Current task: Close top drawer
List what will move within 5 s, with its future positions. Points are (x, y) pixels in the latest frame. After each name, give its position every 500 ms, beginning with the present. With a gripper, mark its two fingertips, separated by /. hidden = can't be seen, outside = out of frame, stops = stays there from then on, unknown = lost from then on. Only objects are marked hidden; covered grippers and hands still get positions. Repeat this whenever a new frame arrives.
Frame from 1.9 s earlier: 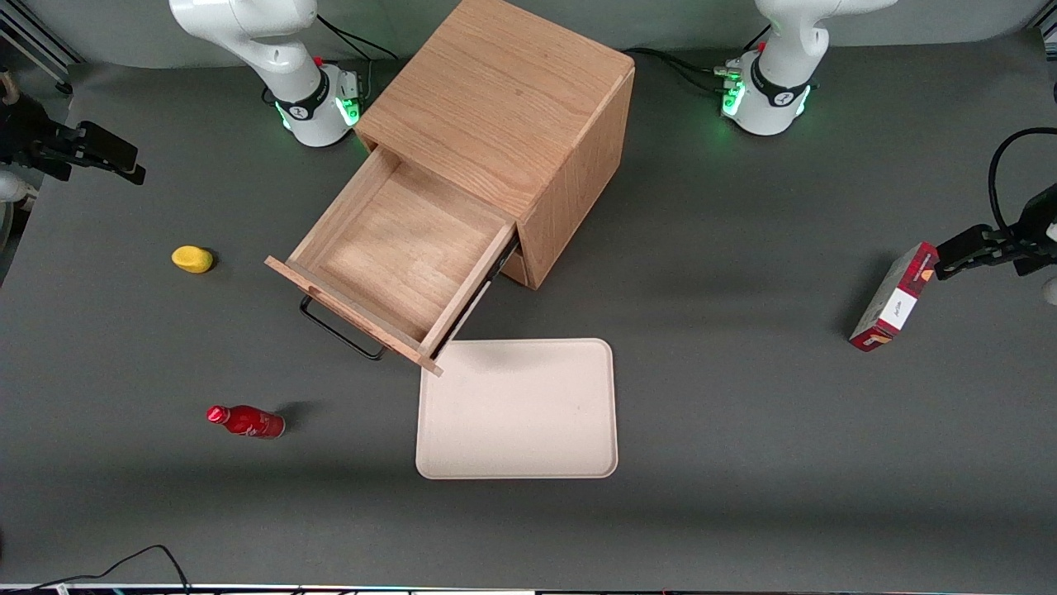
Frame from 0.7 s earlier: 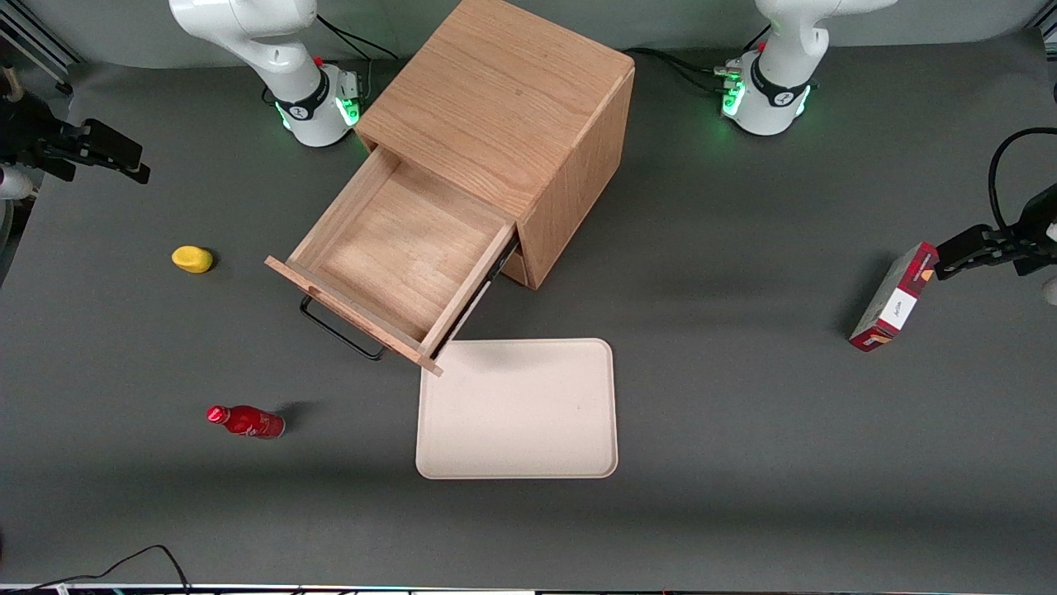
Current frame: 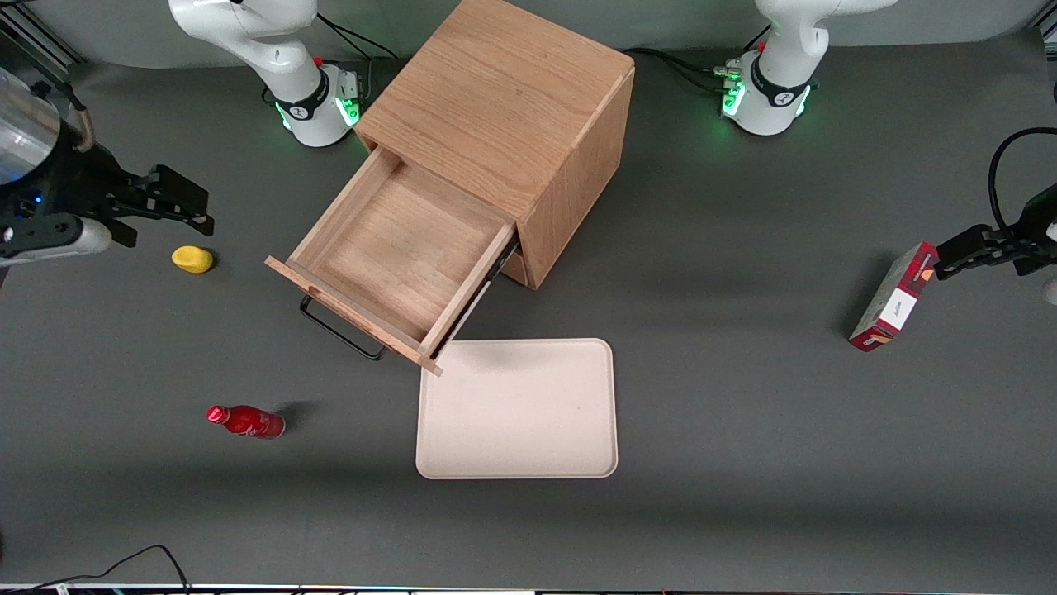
gripper: (139, 240)/(209, 229) (143, 239)/(214, 226) (153, 243)/(222, 213) (156, 258)/(206, 199) (169, 265)/(213, 203) (192, 300)/(228, 243) (250, 334)/(278, 285) (282, 343)/(310, 300) (297, 361)/(325, 320) (308, 364)/(335, 325) (316, 363)/(343, 326)

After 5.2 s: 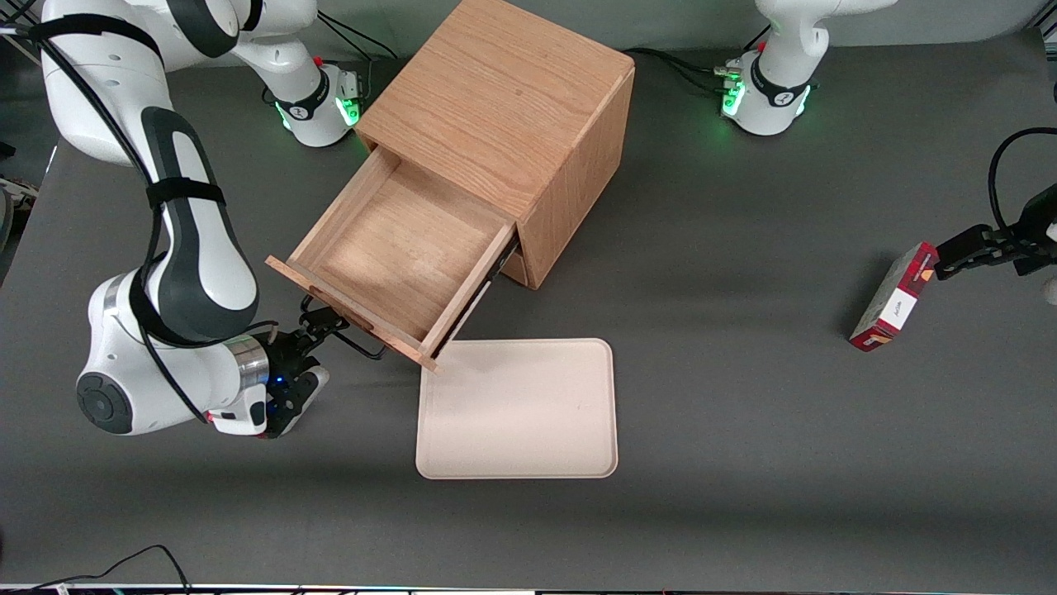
wooden top drawer: (405, 250) (414, 237) (426, 221) (438, 204) (454, 183) (469, 164) (481, 149) (488, 139) stops
gripper: (318, 359)/(345, 323) (324, 342)/(351, 307) (332, 324)/(360, 290) (345, 303)/(375, 270) (363, 282)/(394, 251) (369, 253)/(400, 221) (383, 236)/(414, 206) (402, 225)/(435, 197) (400, 228)/(434, 198) (352, 222)/(391, 183) (192, 141)/(260, 123)

